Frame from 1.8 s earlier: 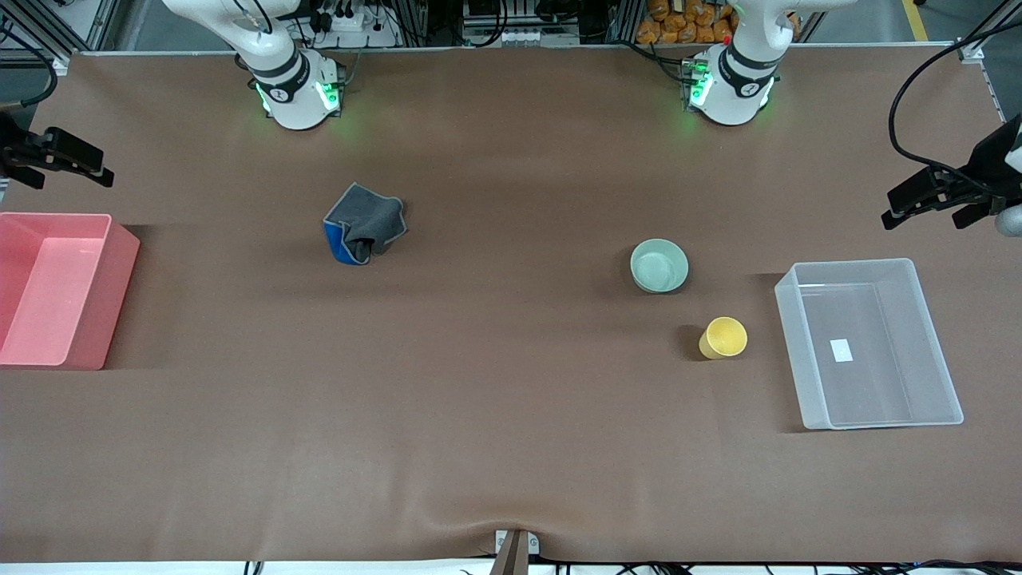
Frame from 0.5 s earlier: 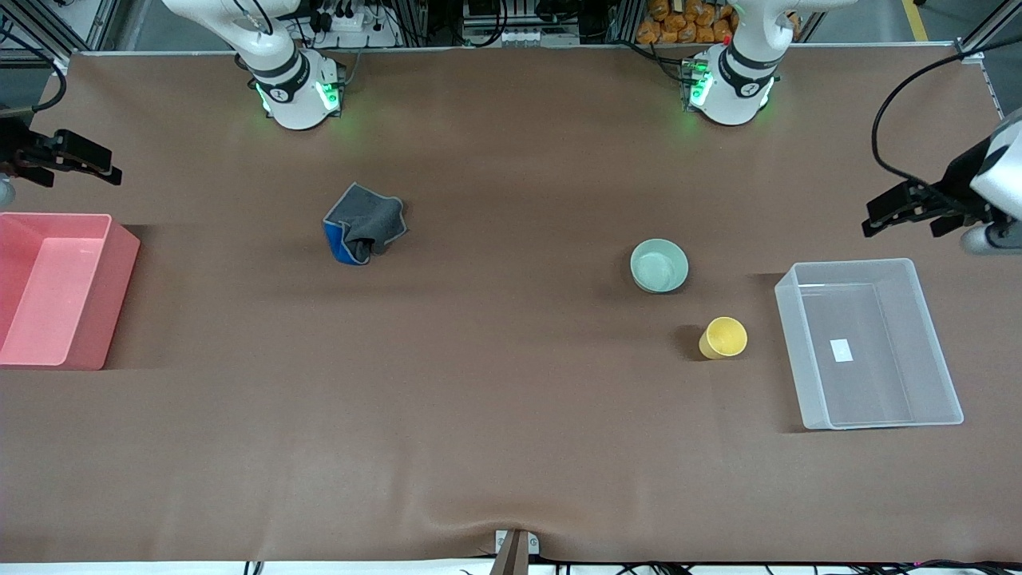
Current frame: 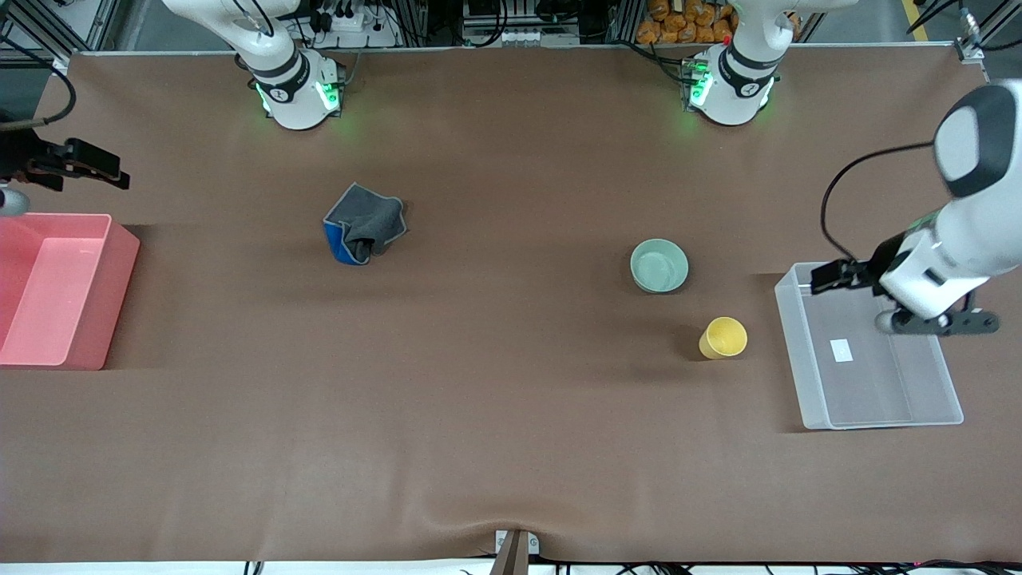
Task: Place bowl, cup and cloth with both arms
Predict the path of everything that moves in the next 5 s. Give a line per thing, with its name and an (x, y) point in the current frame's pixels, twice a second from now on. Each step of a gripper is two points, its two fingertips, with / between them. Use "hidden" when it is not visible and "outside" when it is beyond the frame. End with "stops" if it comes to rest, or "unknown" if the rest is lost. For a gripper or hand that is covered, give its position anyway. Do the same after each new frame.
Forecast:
yellow cup: (723, 337) (723, 337) (723, 337) (723, 337) (722, 337) (745, 343) (814, 342) (898, 337) (883, 348) (863, 360) (849, 366)
robot's left gripper: (815, 289)/(871, 289) (780, 321)/(832, 322) (746, 342)/(792, 343) (729, 340)/(763, 339) (738, 337)/(742, 337) (753, 344)/(755, 344) (844, 341)/(846, 341) (924, 334)/(926, 334) (896, 356)/(898, 355) (880, 359)/(882, 359) (867, 365)/(869, 365)
robot's right gripper: (65, 185)/(126, 182) (89, 199)/(146, 197) (103, 197)/(158, 195) (109, 197)/(161, 198) (120, 201)/(171, 202) (138, 206)/(187, 207) (167, 214)/(211, 215) (195, 222)/(234, 223) (227, 226)/(267, 227) (262, 235)/(302, 235) (294, 239)/(334, 236)

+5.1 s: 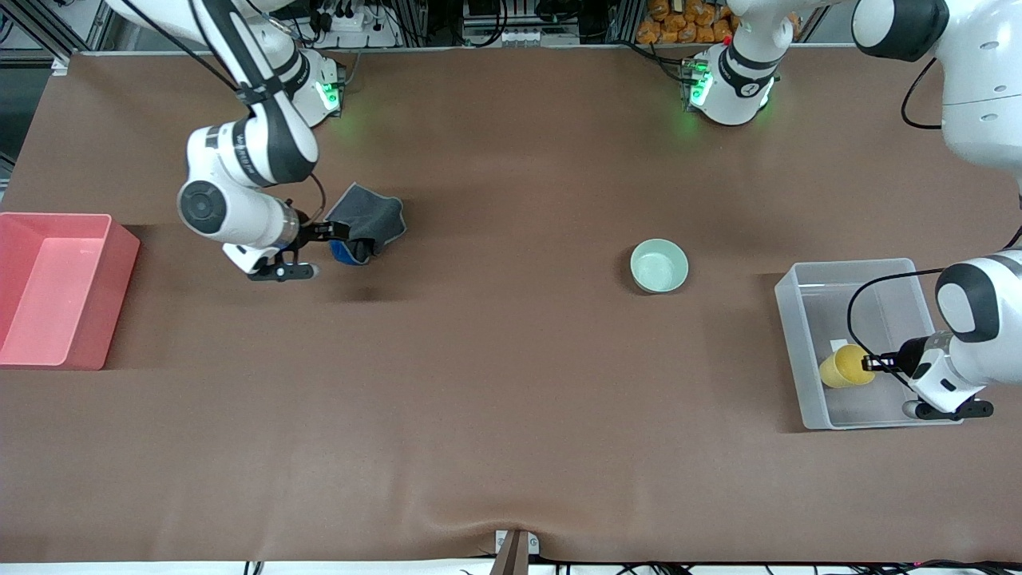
grey and blue cloth: (364, 224) (364, 224) (364, 224) (364, 224) (364, 224) (364, 224) (364, 224) (363, 228) (353, 251) (311, 264) (251, 267)
robot's left gripper: (866, 366)/(867, 366) (864, 368)/(870, 367) (856, 374)/(894, 372) (887, 352)/(937, 351) (856, 340)/(909, 339) (799, 325)/(851, 323) (724, 293)/(774, 291) (680, 279)/(726, 275) (671, 270)/(712, 266) (681, 275)/(698, 272) (689, 282)/(693, 281)
robot's right gripper: (303, 238)/(343, 235) (336, 235)/(376, 232) (345, 236)/(384, 236) (339, 238)/(378, 239) (339, 239)/(378, 240) (339, 234)/(377, 236) (351, 232)/(372, 233) (361, 233)/(364, 233) (345, 258)/(348, 258) (299, 272)/(302, 272) (242, 276)/(246, 276)

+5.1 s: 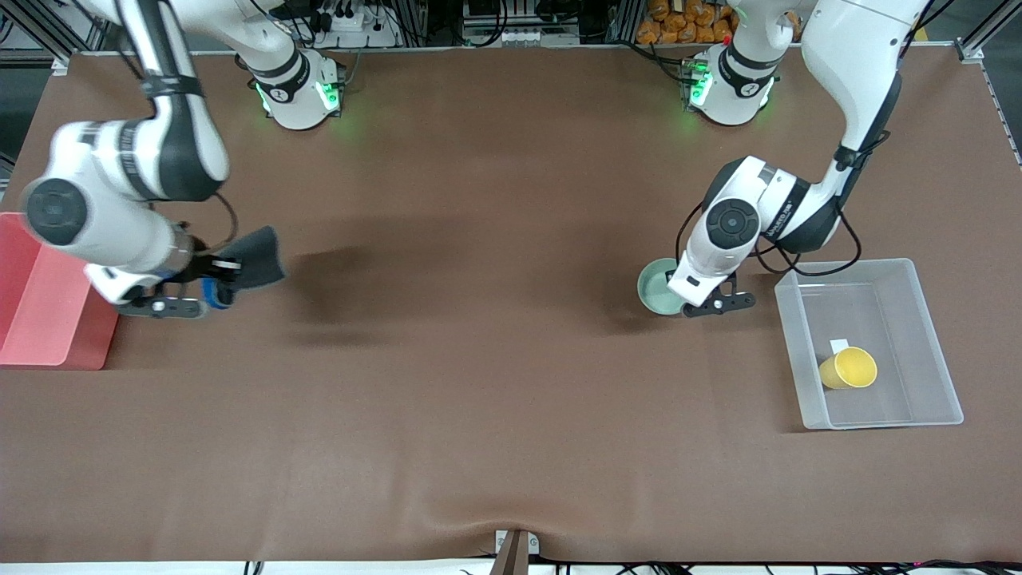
pale green bowl: (666, 286) (685, 299) (750, 298) (826, 291) (856, 297) (886, 304) (877, 310) (864, 310) (856, 312) (847, 314) (840, 316)
grey and blue cloth: (243, 267) (137, 251) (31, 240) (6, 256) (32, 270) (58, 283) stops
robot's left gripper: (691, 283)/(694, 283) (710, 294)/(712, 293) (778, 293)/(779, 293) (856, 289)/(857, 289) (920, 285)/(921, 285) (912, 304)/(913, 304) (903, 310)/(905, 310) (890, 312)/(891, 312) (873, 315)/(875, 315) (860, 316)/(877, 316) (858, 319)/(896, 320)
robot's right gripper: (229, 275)/(233, 276) (109, 262)/(114, 262) outside outside (29, 293)/(33, 292) (49, 294)/(52, 293) (65, 297)/(69, 296) (66, 292)/(70, 291) (32, 303)/(67, 290) outside/(44, 279) (12, 283)/(61, 271)

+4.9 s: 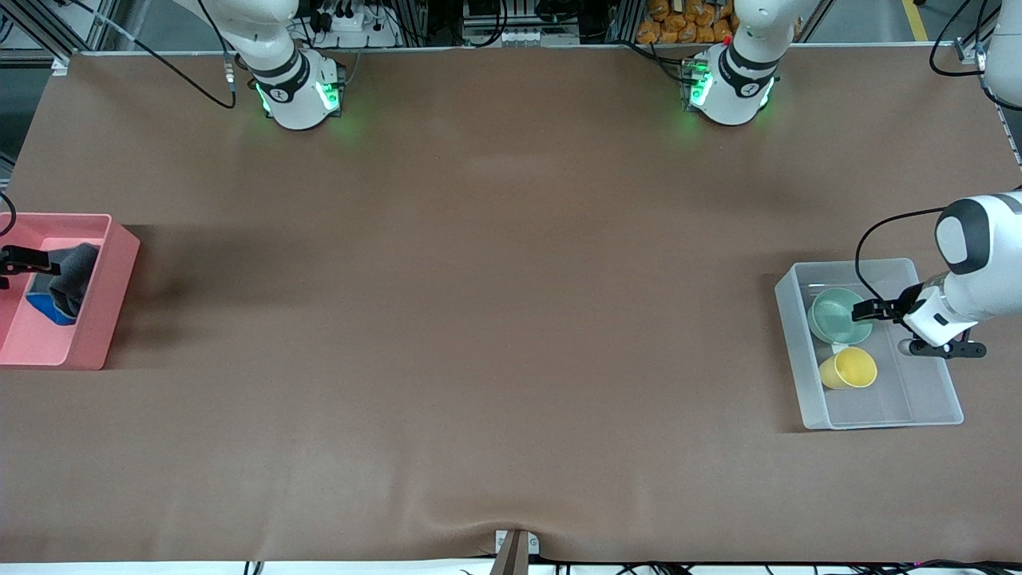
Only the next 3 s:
robot's left gripper: (856, 317)/(894, 319) (880, 318)/(930, 320) (896, 322)/(951, 323) (893, 320)/(952, 319) (877, 305)/(936, 301) (884, 258)/(947, 250) (899, 230)/(966, 223)
robot's right gripper: (9, 284)/(57, 271) (43, 281)/(91, 272) (81, 275)/(133, 272) (107, 260)/(160, 258) (73, 212)/(131, 208) (49, 166)/(113, 162) (34, 182)/(101, 178)

